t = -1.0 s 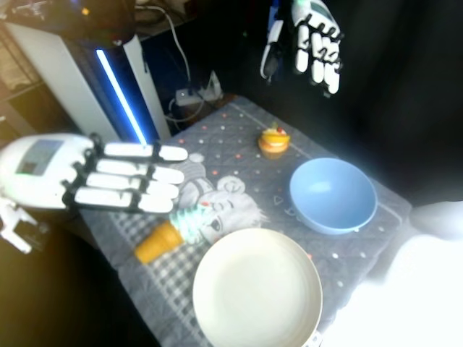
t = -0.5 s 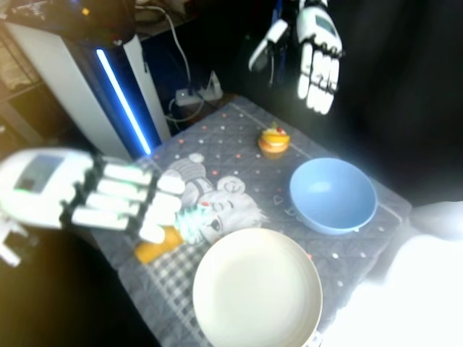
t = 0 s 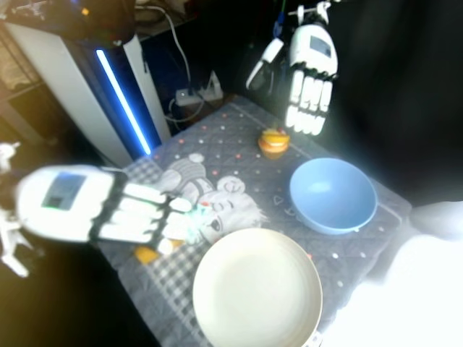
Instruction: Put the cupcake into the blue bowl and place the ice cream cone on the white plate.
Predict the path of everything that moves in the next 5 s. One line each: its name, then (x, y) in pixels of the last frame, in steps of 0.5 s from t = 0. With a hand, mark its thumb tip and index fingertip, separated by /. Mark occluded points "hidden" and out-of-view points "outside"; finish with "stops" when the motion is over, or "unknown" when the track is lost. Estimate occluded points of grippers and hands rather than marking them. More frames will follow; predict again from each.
left robot hand: (137, 181)/(191, 207) (153, 190)/(211, 210) (145, 184)/(202, 211) (137, 178)/(194, 211) (112, 185)/(153, 234) (114, 190)/(158, 233) (118, 193)/(162, 235) (129, 192)/(178, 231) (144, 190)/(199, 224) (148, 193)/(201, 228) (153, 200)/(201, 233)
right robot hand: (249, 88)/(289, 127) (245, 90)/(276, 133) (245, 90)/(275, 134) (244, 90)/(274, 135) (242, 92)/(272, 137) (240, 95)/(268, 141) (237, 98)/(262, 144) (239, 103)/(263, 148) (244, 106)/(268, 150) (248, 110)/(269, 152) (252, 115)/(271, 155)

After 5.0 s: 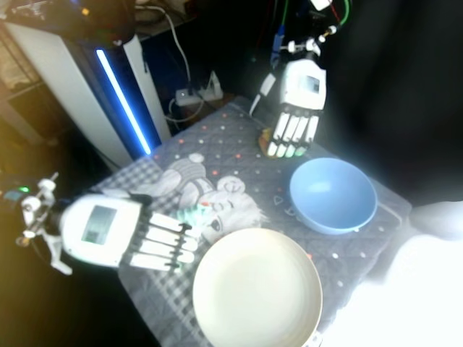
cupcake with yellow fruit topping: (274, 142) (271, 136) (269, 130) (269, 132) (268, 129) (276, 121) (301, 126) (326, 131) (344, 143) (333, 183) (327, 190)
mint ice cream cone: (174, 233) (172, 226) (171, 226) (173, 224) (171, 214) (178, 194) (199, 208) (219, 223) (239, 240) (253, 263) (250, 261)
left robot hand: (153, 200)/(201, 233) (156, 219)/(196, 242) (158, 220)/(192, 244) (159, 219)/(194, 241) (157, 210)/(195, 234) (161, 189)/(202, 213) (178, 202)/(222, 231) (196, 214)/(243, 248) (214, 227)/(263, 264) (235, 243)/(283, 276) (246, 221)/(319, 253)
right robot hand: (252, 115)/(271, 155) (262, 121)/(268, 149) (258, 118)/(265, 140) (258, 119)/(266, 140) (258, 116)/(265, 136) (263, 108)/(274, 127) (285, 114)/(303, 130) (307, 120)/(331, 134) (322, 131)/(352, 145) (314, 166)/(341, 187) (308, 177)/(359, 217)

